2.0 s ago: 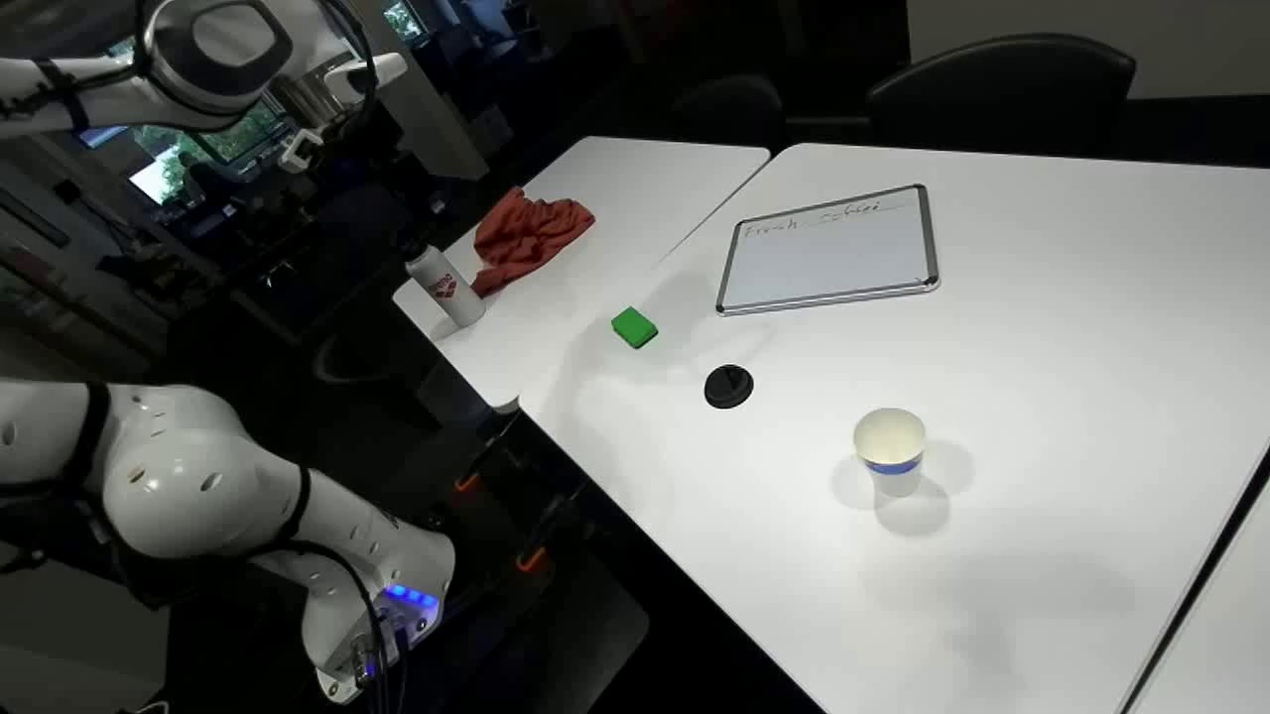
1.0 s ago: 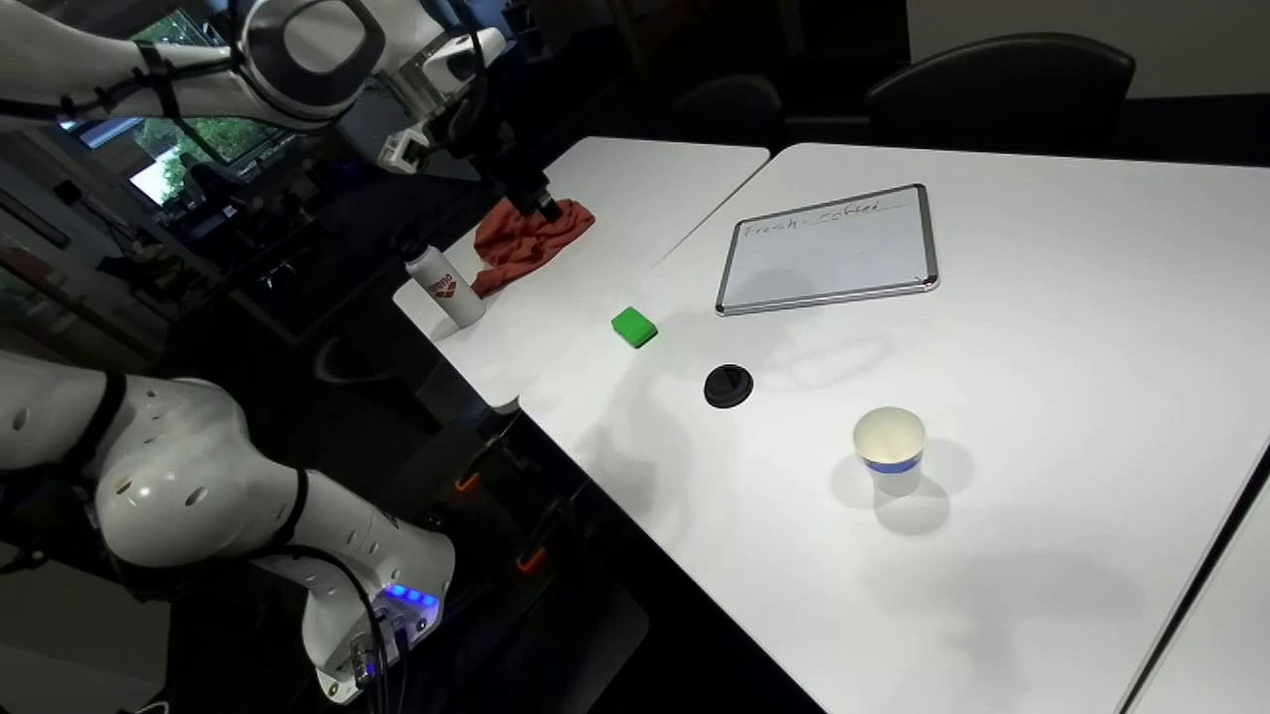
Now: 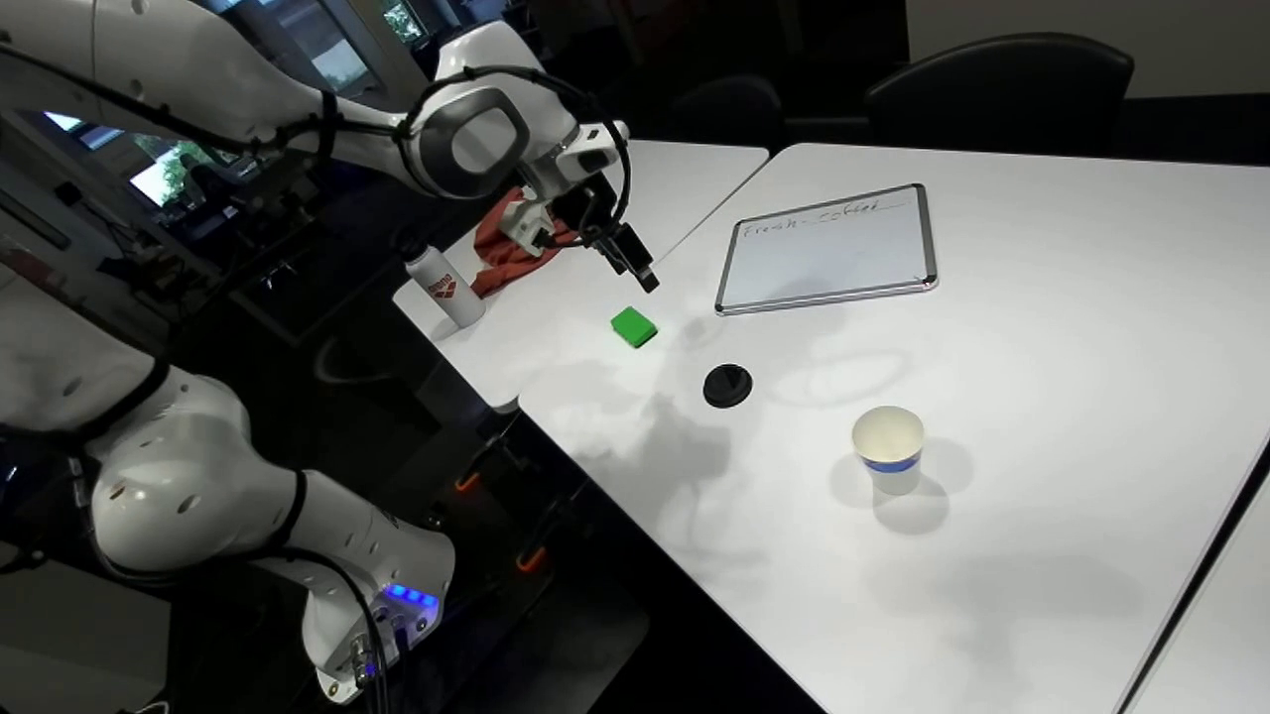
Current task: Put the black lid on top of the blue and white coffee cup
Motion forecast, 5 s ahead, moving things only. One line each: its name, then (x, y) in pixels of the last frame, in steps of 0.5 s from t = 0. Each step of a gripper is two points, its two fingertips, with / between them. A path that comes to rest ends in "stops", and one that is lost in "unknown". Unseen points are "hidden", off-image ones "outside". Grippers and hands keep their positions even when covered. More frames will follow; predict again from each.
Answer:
gripper: (654, 286)/(626, 271) (690, 321)/(664, 304) (718, 357)/(691, 334) (729, 377)/(703, 351) (738, 382)/(714, 355) (737, 386)/(713, 358) (738, 396)/(715, 367) (746, 397)/(721, 369) (748, 389)/(730, 370) (748, 389)/(730, 370) (755, 372)/(735, 353)

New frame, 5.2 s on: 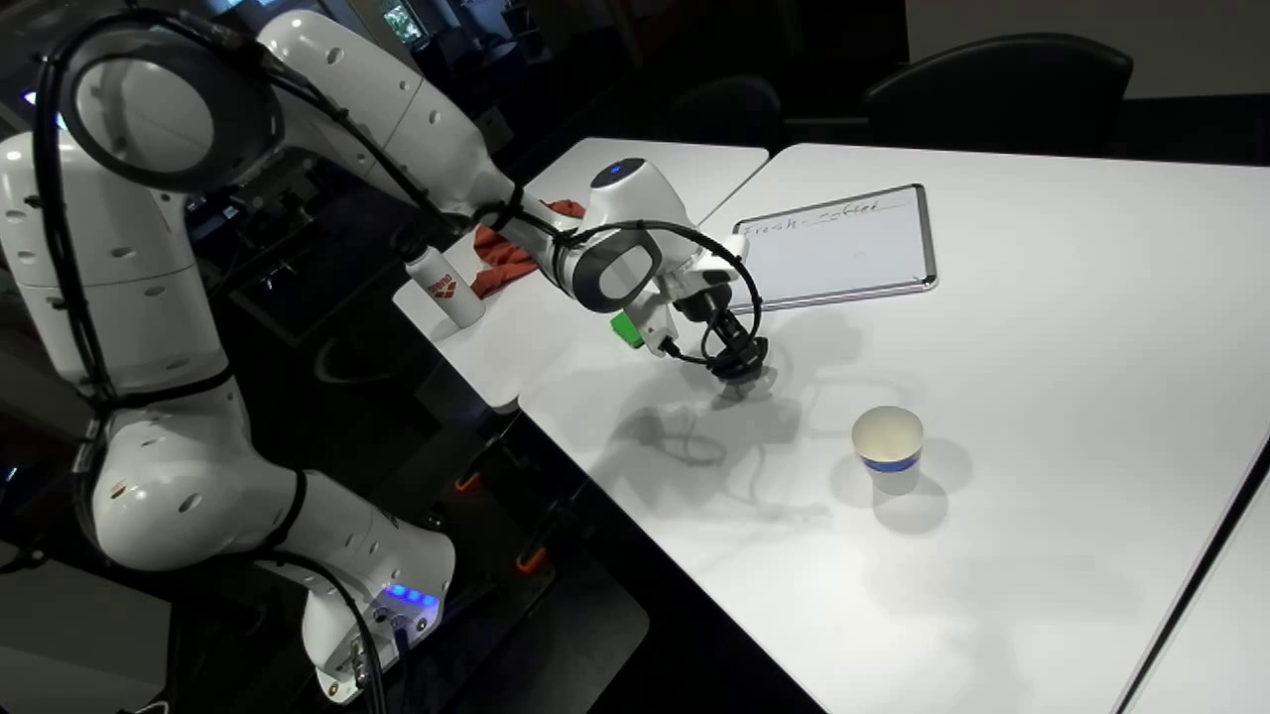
black lid: (738, 359) (757, 363) (776, 367) (797, 374) (825, 391) (862, 400) (875, 420) (878, 434) stops
gripper: (757, 366)/(738, 346) (781, 353)/(760, 330) (800, 363)/(781, 334) (813, 393)/(798, 354) (842, 412)/(830, 366) (875, 420)/(862, 374) (892, 442)/(879, 397) (901, 452)/(886, 402) (901, 457)/(883, 395) (894, 437)/(875, 378) (866, 408)/(847, 353)

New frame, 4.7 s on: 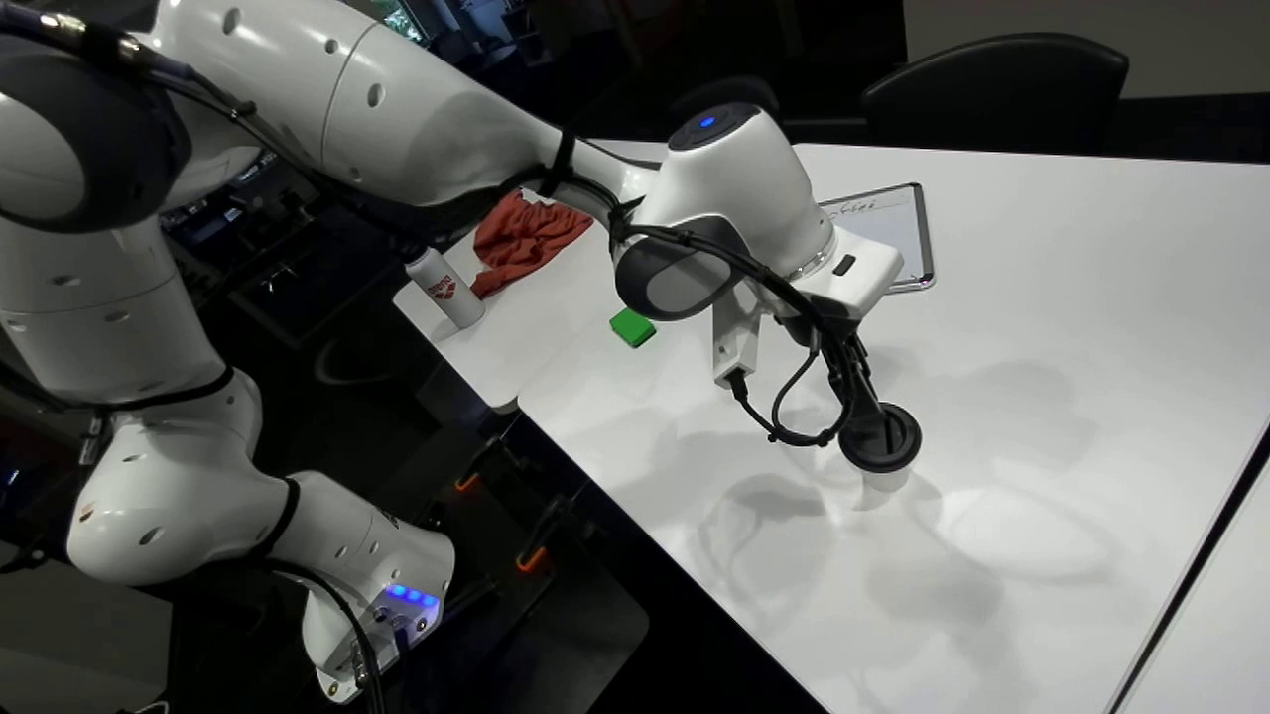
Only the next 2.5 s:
gripper: (880, 419)/(861, 362) (857, 405)/(839, 351) (854, 408)/(836, 354) (833, 397)/(817, 340) (795, 389)/(787, 328) (783, 389)/(778, 328)

